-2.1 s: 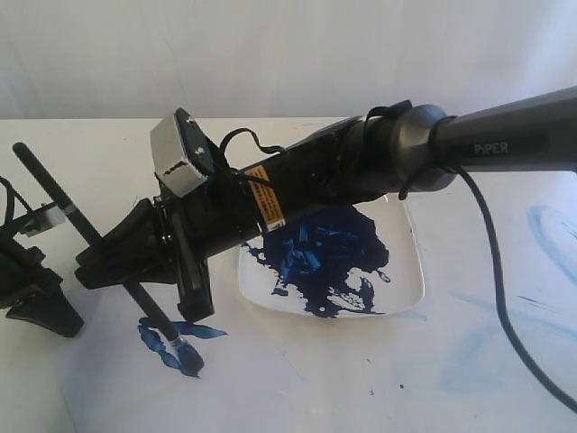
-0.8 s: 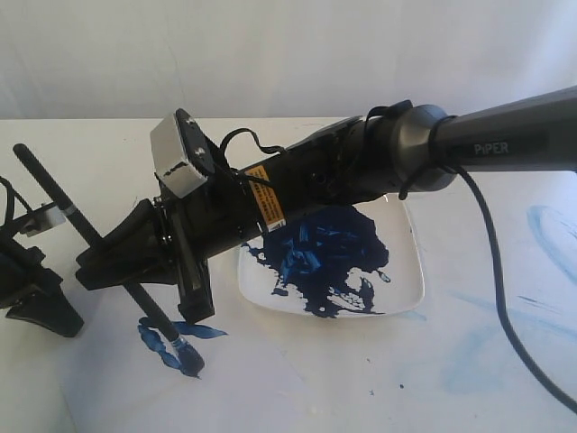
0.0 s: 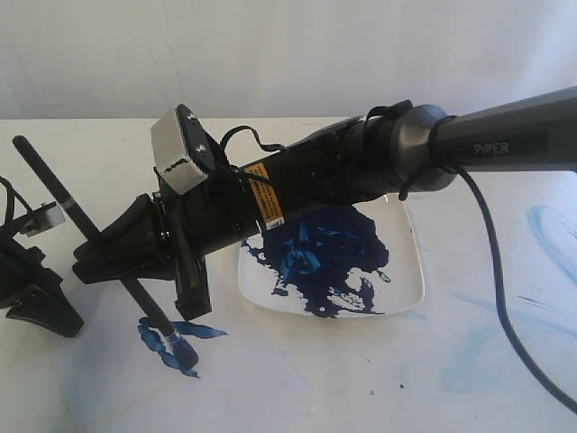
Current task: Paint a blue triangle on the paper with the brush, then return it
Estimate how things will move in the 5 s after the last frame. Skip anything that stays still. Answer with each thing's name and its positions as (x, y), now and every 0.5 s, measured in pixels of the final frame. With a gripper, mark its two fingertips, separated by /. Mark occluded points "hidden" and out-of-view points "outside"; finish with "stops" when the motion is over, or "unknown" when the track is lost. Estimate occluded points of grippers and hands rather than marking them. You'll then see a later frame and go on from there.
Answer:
black paintbrush: (105, 254) (101, 268) (120, 263) (143, 248) (161, 236) (167, 223) (162, 204) (144, 178) (115, 146) (104, 155) (113, 169)
robot's right gripper: (66, 275)/(66, 264) (57, 291)/(57, 280) (85, 280)/(85, 269) (109, 258)/(110, 249) (126, 245)/(127, 236) (133, 233)/(134, 225) (125, 211)/(126, 203) (106, 173)/(108, 164) (72, 130)/(82, 123) (70, 136)/(82, 132) (86, 156)/(99, 153)

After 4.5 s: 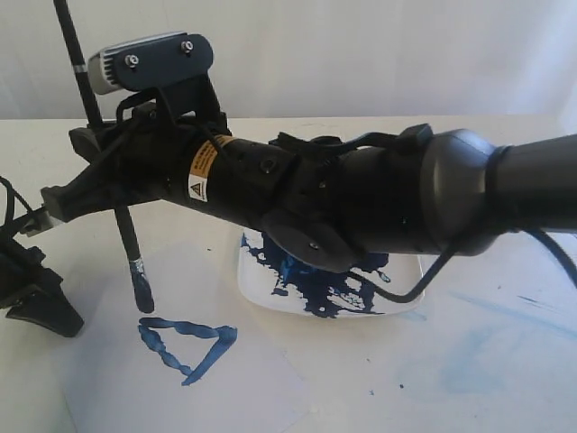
black paintbrush: (104, 154) (113, 168) (120, 180) (124, 186) (130, 195) (137, 205) (144, 211) (151, 216) (159, 221) (185, 225) (197, 225)
robot's right gripper: (69, 136)/(81, 131) (86, 153)/(98, 149) (91, 158)/(103, 155) (94, 161)/(107, 158) (100, 177)/(112, 174) (110, 181)/(122, 178) (109, 188)/(121, 185) (117, 190)/(128, 187) (133, 195)/(144, 193) (159, 199)/(171, 196) (172, 198)/(183, 195)

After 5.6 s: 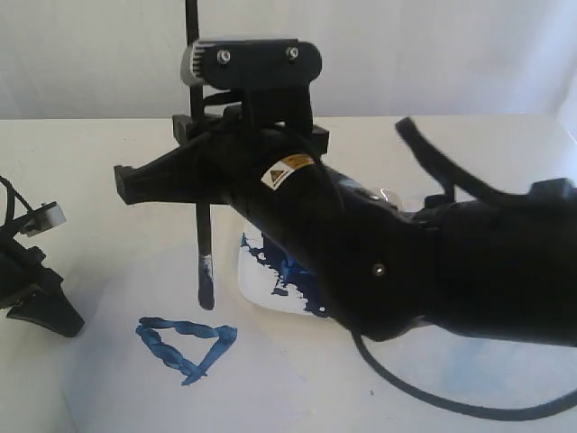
black paintbrush: (200, 153) (320, 123) (349, 135) (371, 133) (368, 130) (372, 110) (390, 128) (409, 146) (409, 176) (391, 212) (389, 220)
robot's left gripper: (89, 306)/(91, 306) (89, 306)/(91, 306) (87, 297)/(90, 297) (67, 201)/(69, 201) outside outside outside stops
robot's right gripper: (173, 123)/(186, 121) (289, 61)/(300, 58) (322, 70)/(333, 66) (337, 66)/(348, 62) (333, 77)/(344, 74) outside outside/(387, 5) (439, 103)/(444, 110) (438, 142)/(443, 150) (418, 193)/(422, 201) (425, 203)/(428, 211)

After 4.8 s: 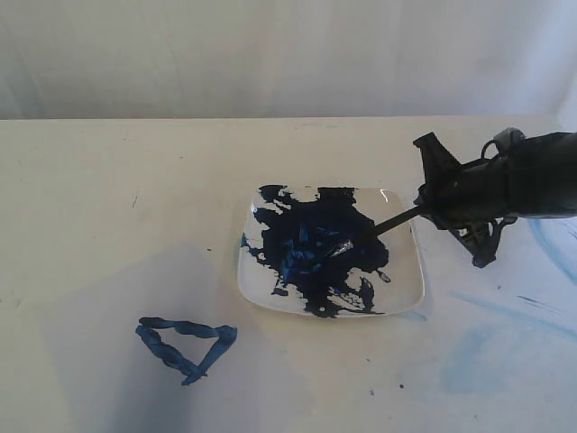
black paintbrush: (389, 225) (388, 213) (385, 218) (383, 222) stops
robot's right gripper: (419, 203)/(423, 211) (423, 195)/(426, 203) (414, 205)/(417, 212) (414, 205)/(417, 213) (415, 210)/(418, 218) (409, 209)/(415, 222) (405, 199)/(416, 218) (474, 117)/(474, 117) (474, 54)/(475, 54) (454, 65)/(454, 65) (455, 64)/(455, 64)

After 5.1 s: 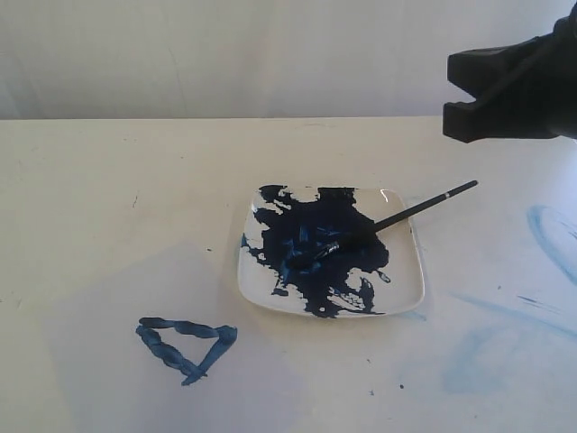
robot's right gripper: (455, 64)/(455, 64) (456, 64)/(456, 64) (457, 64)/(457, 64) (457, 64)/(457, 64) (457, 64)/(457, 64) (457, 64)/(457, 64) (457, 64)/(457, 64) (477, 44)/(477, 44) outside stops

